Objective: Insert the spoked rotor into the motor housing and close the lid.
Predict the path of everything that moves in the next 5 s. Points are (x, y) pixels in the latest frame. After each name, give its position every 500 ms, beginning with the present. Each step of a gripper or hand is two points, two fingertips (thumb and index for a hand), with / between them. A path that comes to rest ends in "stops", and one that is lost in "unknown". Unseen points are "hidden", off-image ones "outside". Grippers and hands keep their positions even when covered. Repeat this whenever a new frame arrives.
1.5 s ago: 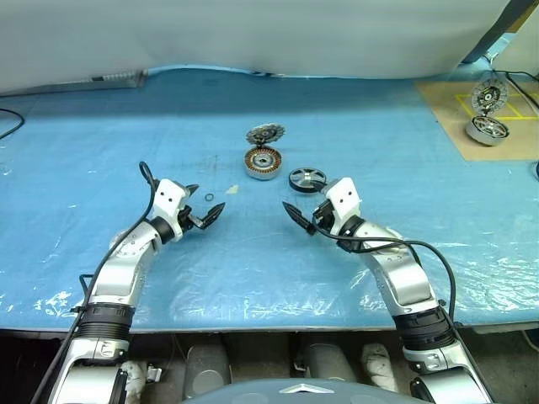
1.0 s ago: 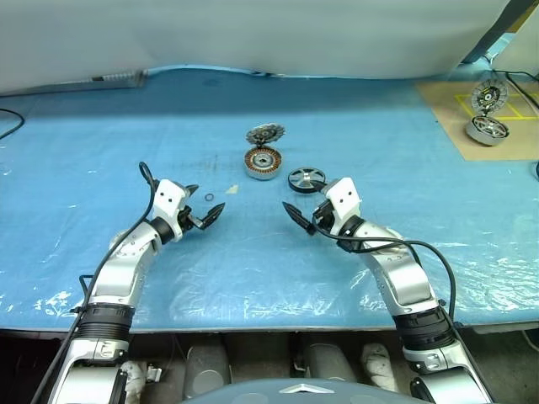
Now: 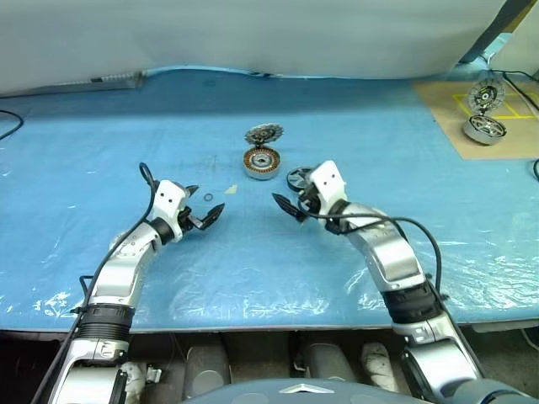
motor housing with hinged lid: (264, 155) (264, 155) (264, 155) (259, 157) (258, 159) (260, 162) (263, 173) (270, 193) (275, 196) (276, 199) (277, 201)
right gripper: (272, 193)/(299, 174) (262, 191)/(283, 170) (253, 189)/(268, 167) (251, 182)/(258, 167) (251, 181)/(257, 169) (255, 185)/(260, 173) (261, 195)/(266, 183) (268, 215)/(273, 203) (268, 220)/(275, 207) (270, 223)/(291, 201) (285, 224)/(309, 203)

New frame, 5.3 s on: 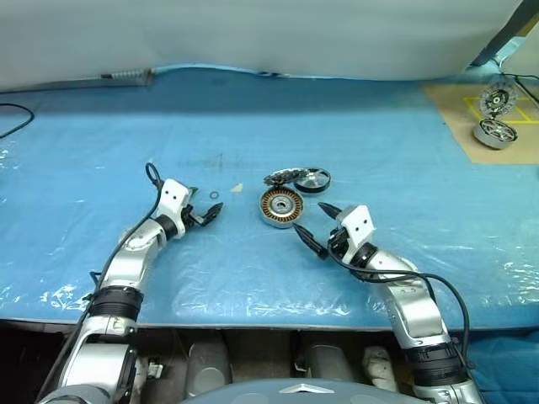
small dark ring washer: (214, 195) (216, 195) hidden hidden hidden (197, 202) hidden (197, 203) (213, 198) (253, 195) (277, 205)
left gripper: (199, 188)/(223, 202) (206, 181)/(229, 194) (218, 192)/(230, 199) (241, 196)/(243, 199) (264, 199)/(266, 202) (252, 198)/(260, 206) (205, 194)/(224, 206) (196, 198)/(210, 205) (216, 197)/(220, 201) (253, 194)/(256, 197) (275, 202)/(277, 206)

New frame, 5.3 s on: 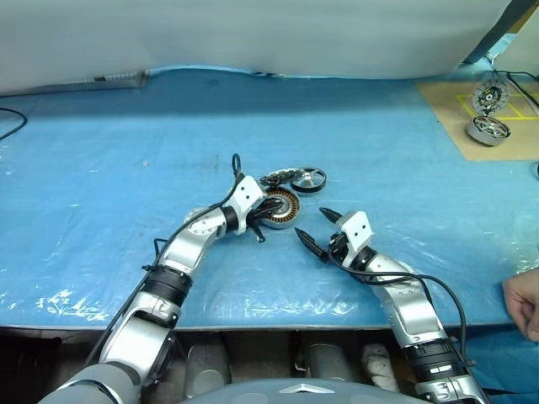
left gripper: (280, 199)/(283, 204) (278, 199)/(284, 208) (267, 200)/(273, 209) (241, 209)/(244, 212) (241, 217)/(243, 220) (244, 218)/(246, 221) (245, 222)/(247, 225) stops
right gripper: (295, 227)/(319, 208) (295, 227)/(319, 207) (298, 222)/(319, 205) (301, 203)/(311, 195) (280, 206)/(283, 203) (278, 208)/(280, 205) (279, 206)/(281, 202) (273, 200)/(275, 197) (275, 204)/(278, 200) stops

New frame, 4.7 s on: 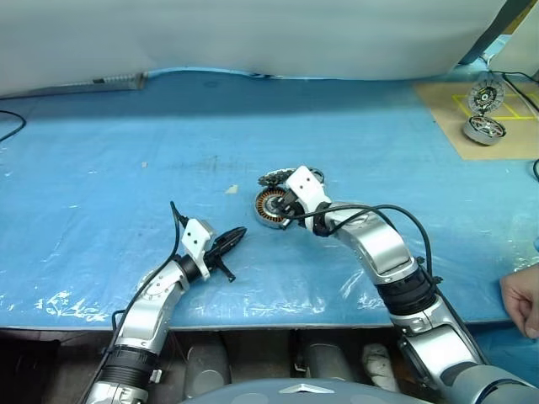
silver spoked rotor: (307, 179) (307, 179) (307, 179) (307, 179) (307, 179) (332, 186) (349, 190) stops
right gripper: (273, 205)/(275, 202) (279, 206)/(281, 203) (280, 207)/(283, 204) (310, 193)/(312, 190) (311, 176)/(321, 163) (308, 177)/(319, 161) (312, 180)/(324, 166) (332, 186)/(344, 174) (342, 181)/(353, 171) (337, 183)/(348, 170) (333, 189)/(342, 175)
human hand: (530, 336)/(522, 332) (533, 338)/(526, 334) (532, 338)/(524, 333) (534, 318)/(524, 306) (382, 191)/(370, 186) (358, 172)/(355, 184) (382, 184)/(374, 197) outside outside outside outside

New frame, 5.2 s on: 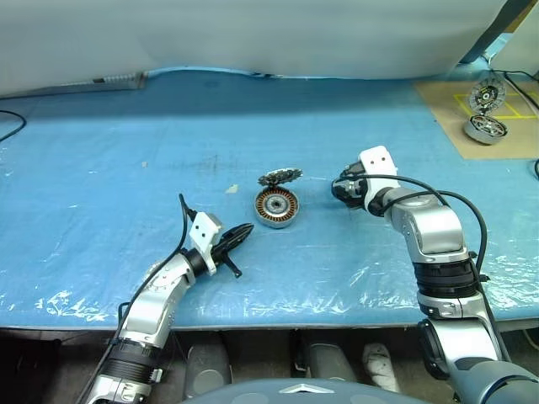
silver spoked rotor: (350, 190) (349, 190) (349, 190) (349, 190) (351, 192) (352, 193) (346, 192) (342, 198) (326, 212) (328, 213) (330, 212)
right gripper: (333, 190)/(341, 176) (337, 189)/(342, 176) (342, 189)/(342, 176) (344, 191)/(342, 177) (345, 194)/(345, 180) (349, 198)/(351, 184) (342, 197)/(346, 183) (340, 205)/(348, 190) (313, 215)/(322, 203) (323, 219)/(330, 198) (330, 222)/(339, 202)

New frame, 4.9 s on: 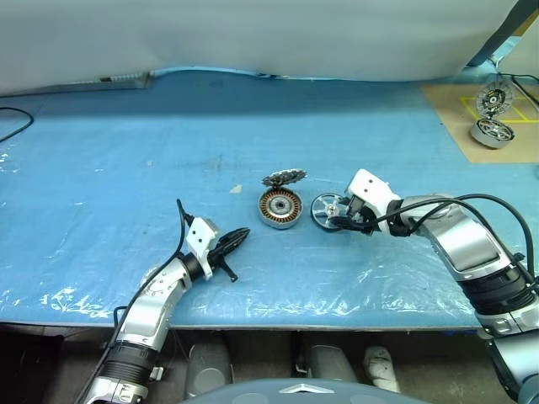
silver spoked rotor: (330, 212) (332, 212) (333, 212) (335, 211) (306, 208) (286, 198) (284, 199) (284, 201) (280, 204) (281, 205) (274, 204)
left gripper: (247, 227)/(250, 230) (246, 228)/(250, 231) (246, 229)/(249, 231) (246, 230)/(249, 232) (247, 229)/(249, 232) (247, 228)/(249, 230) (246, 227)/(249, 230) (245, 223)/(247, 225) (242, 221)/(245, 223) (242, 220)/(245, 222) (243, 216)/(247, 219)
right gripper: (329, 221)/(339, 201) (331, 226)/(340, 206) (330, 223)/(340, 205) (333, 220)/(342, 204) (307, 218)/(313, 200) (286, 208)/(294, 191) (284, 208)/(292, 192) (284, 210)/(292, 194) (281, 216)/(291, 195) (302, 206)/(309, 187) (302, 146)/(305, 144)

